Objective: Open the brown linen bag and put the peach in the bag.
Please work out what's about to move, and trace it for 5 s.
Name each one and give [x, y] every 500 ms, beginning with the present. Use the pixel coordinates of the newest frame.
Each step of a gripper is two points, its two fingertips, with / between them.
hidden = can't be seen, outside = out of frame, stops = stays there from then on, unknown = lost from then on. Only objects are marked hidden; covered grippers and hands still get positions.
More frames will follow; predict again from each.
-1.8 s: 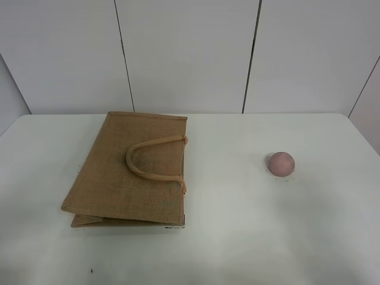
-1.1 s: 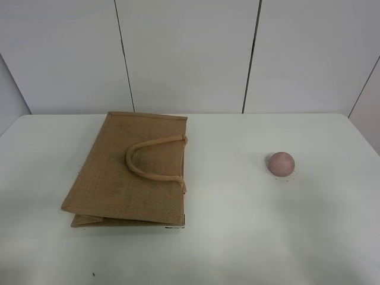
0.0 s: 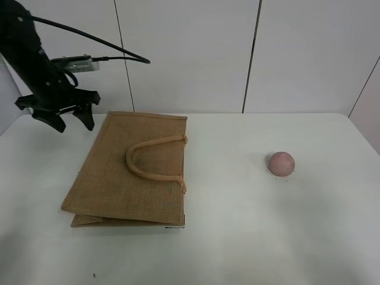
brown linen bag: [133, 170] [133, 170] [133, 170] [133, 171] [133, 172] [133, 172] [133, 167] [135, 161] [137, 155] [138, 150] [138, 150]
left gripper: [62, 132]/[91, 131] [93, 145]/[120, 143] [112, 156]/[137, 156] [115, 163]/[139, 163] [122, 165]/[138, 165] [127, 156]/[132, 157] [113, 96]/[120, 97] [111, 76]/[118, 77] [109, 57]/[116, 58] [107, 40]/[114, 40] [108, 40]/[114, 40]
right gripper: outside outside outside outside outside outside outside outside outside [271, 153]/[307, 149] [267, 167]/[294, 163]

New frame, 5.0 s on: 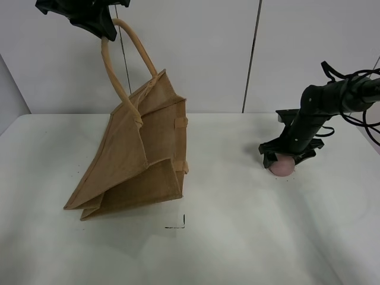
pink peach: [281, 164] [282, 151] [228, 106] [177, 116] [152, 136] [146, 141] [144, 150] stops
right gripper: [266, 168]/[295, 164] [275, 151]/[285, 145] [220, 105]/[229, 100] [168, 114]/[177, 109] [142, 139]/[152, 135] [153, 142]/[171, 132] [176, 140]/[207, 125] [237, 123]/[269, 118] [273, 118]/[307, 117] [294, 129]/[335, 128] [331, 204]/[369, 204]

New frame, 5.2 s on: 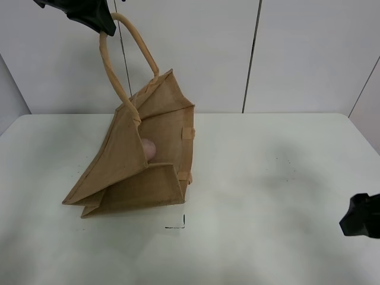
brown linen bag: [141, 152] [141, 152] [141, 152] [142, 157] [143, 162] [144, 166] stops
left gripper: [106, 35]/[113, 36] [106, 36]/[113, 36] [106, 36]/[113, 36] [114, 67]/[128, 68] [123, 105]/[145, 105] [113, 123]/[140, 125] [72, 120]/[103, 122] [40, 129]/[74, 131] [8, 137]/[46, 140] outside outside

